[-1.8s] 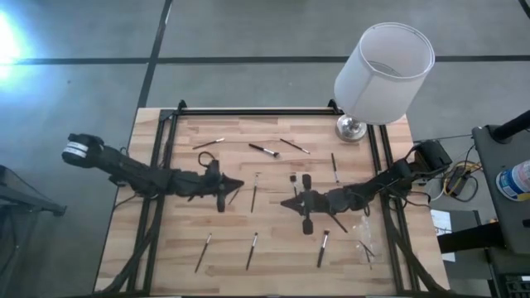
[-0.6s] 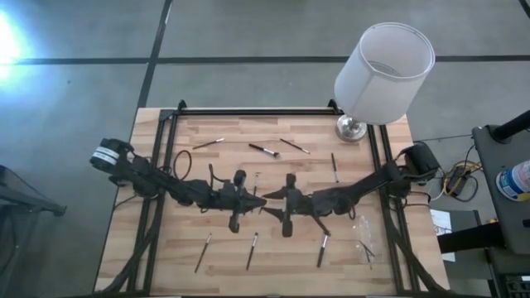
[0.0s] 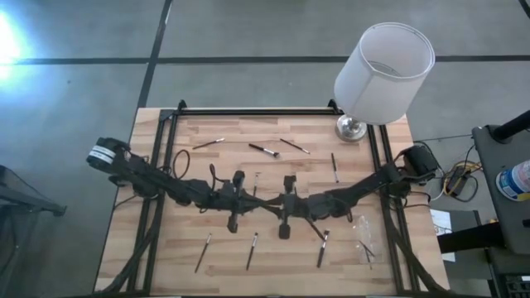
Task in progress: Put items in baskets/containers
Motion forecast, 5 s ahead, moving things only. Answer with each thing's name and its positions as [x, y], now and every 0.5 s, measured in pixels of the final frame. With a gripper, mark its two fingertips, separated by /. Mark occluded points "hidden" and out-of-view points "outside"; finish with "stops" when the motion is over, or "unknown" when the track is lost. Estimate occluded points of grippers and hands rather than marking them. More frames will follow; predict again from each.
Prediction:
thin black makeup brush: [265, 207] hidden hidden hidden hidden [365, 250] stops
robot's left gripper: [264, 202]/[264, 203] [252, 209]/[252, 213] [251, 211]/[251, 214] [251, 211]/[251, 214] [251, 212]/[251, 214] [251, 212]/[251, 214] [250, 209]/[250, 212] [248, 204]/[248, 206] [244, 197]/[244, 197] stops
robot's right gripper: [259, 204]/[260, 204] [295, 228]/[295, 228] [344, 243]/[344, 243] [355, 245]/[355, 245] [355, 246]/[355, 245] [359, 252]/[359, 245] [360, 238]/[360, 238] [326, 213]/[326, 213] [310, 185]/[310, 185] [308, 158]/[310, 157] [311, 153]/[314, 150]

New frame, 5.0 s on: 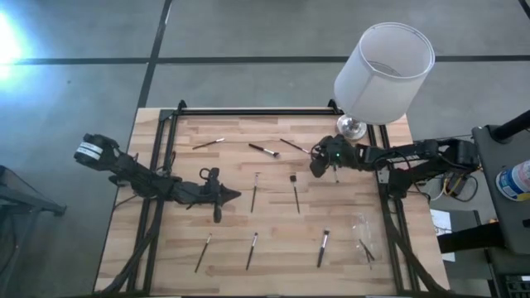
thin black makeup brush: [295, 146] [293, 150] [292, 154] [287, 166] [277, 189] [266, 201] [261, 205] [260, 204] [251, 202] stops
slim black and silver makeup brush: [254, 193] [254, 193] [254, 193] [254, 193] [254, 193] [250, 192] [245, 191] stops
robot's left gripper: [241, 195]/[241, 195] [241, 195]/[241, 195] [241, 195]/[241, 195] [245, 196]/[245, 197] [257, 197]/[258, 203] [267, 198]/[268, 204] [261, 201]/[262, 206] [260, 204]/[260, 204] [257, 202]/[257, 202] [259, 204]/[259, 205] [261, 207]/[261, 207]
robot's right gripper: [311, 153]/[314, 150] [306, 153]/[311, 148] [307, 155]/[308, 154] [299, 170]/[299, 170] [287, 190]/[287, 190] [273, 203]/[273, 203] [271, 205]/[271, 205] [273, 204]/[273, 204] [285, 195]/[286, 190] [283, 204]/[283, 200] [264, 205]/[266, 195]

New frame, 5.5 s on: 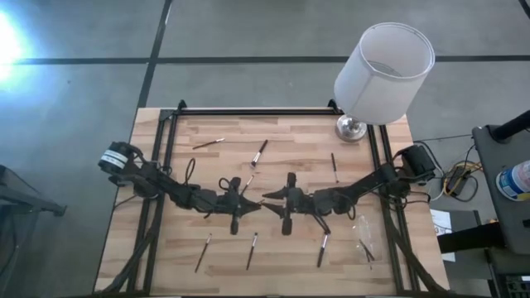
thin black makeup brush: [256, 204] [258, 205] [266, 207] hidden hidden [370, 249] [371, 252] stops
robot's left gripper: [261, 207]/[261, 207] [261, 207]/[261, 207] [260, 204]/[260, 210] [260, 207]/[260, 212] [260, 207]/[259, 212] [260, 207]/[259, 212] [259, 207]/[259, 212] [260, 207]/[260, 210] [259, 209]/[259, 209] [258, 209]/[258, 209] [249, 206]/[250, 206]
robot's right gripper: [261, 202]/[262, 196] [258, 201]/[258, 200] [268, 205]/[268, 205] [324, 228]/[324, 228] [360, 238]/[360, 238] [365, 241]/[365, 240] [367, 245]/[368, 240] [354, 222]/[354, 222] [327, 218]/[327, 218] [301, 194]/[301, 194] [285, 184]/[285, 184]

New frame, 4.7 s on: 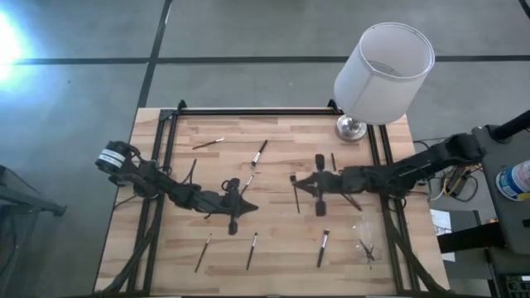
slim black and silver makeup brush: [243, 191] [243, 191] [243, 191] [243, 191] [241, 188] [238, 190] [236, 198] [234, 206] [233, 213] stops
robot's left gripper: [258, 208]/[258, 208] [242, 200]/[243, 203] [245, 178]/[248, 183] [248, 175]/[251, 179] [249, 178]/[251, 180] [249, 177]/[249, 177] [245, 181]/[245, 181] [236, 196]/[237, 199] [219, 205]/[219, 208] [218, 210]/[218, 214] [216, 214]/[217, 218]
robot's right gripper: [292, 185]/[292, 185] [283, 186]/[283, 186] stops

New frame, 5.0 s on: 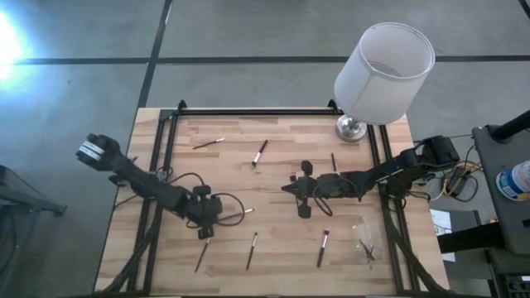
slim black and silver makeup brush: [233, 216] [234, 218] [234, 219] [235, 219] [236, 220] [237, 221] [239, 221] [240, 225] [241, 231] stops
robot's left gripper: [216, 214]/[217, 218] [216, 217]/[217, 220] [219, 226]/[221, 231] [219, 224]/[220, 228] [219, 224]/[219, 224] [221, 224]/[221, 224] [222, 225]/[222, 226] [224, 223]/[225, 227] stops
robot's right gripper: [281, 189]/[282, 189] [278, 193]/[278, 193] [275, 194]/[275, 194] [275, 194]/[275, 193] [265, 205]/[265, 202] [257, 217]/[256, 210] [258, 216]/[258, 216] [256, 218]/[256, 218] [260, 221]/[260, 220] [265, 229]/[264, 224] [263, 228]/[263, 224]

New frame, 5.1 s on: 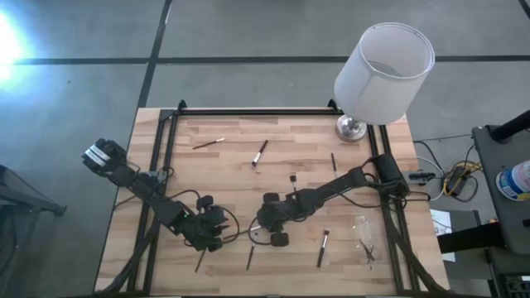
robot's left gripper: [228, 221]/[229, 226] [228, 225]/[229, 230] [232, 225]/[233, 230] [233, 227]/[234, 232] [233, 228]/[234, 234] [237, 230]/[237, 236] [236, 233]/[236, 239] [234, 233]/[234, 235] [234, 233]/[234, 233] stops
robot's right gripper: [263, 229]/[263, 225] [263, 228]/[263, 228] [257, 226]/[257, 226] [252, 225]/[252, 225] [253, 225]/[253, 225] [250, 225]/[250, 225] [253, 227]/[253, 227] [255, 231]/[255, 226] stops

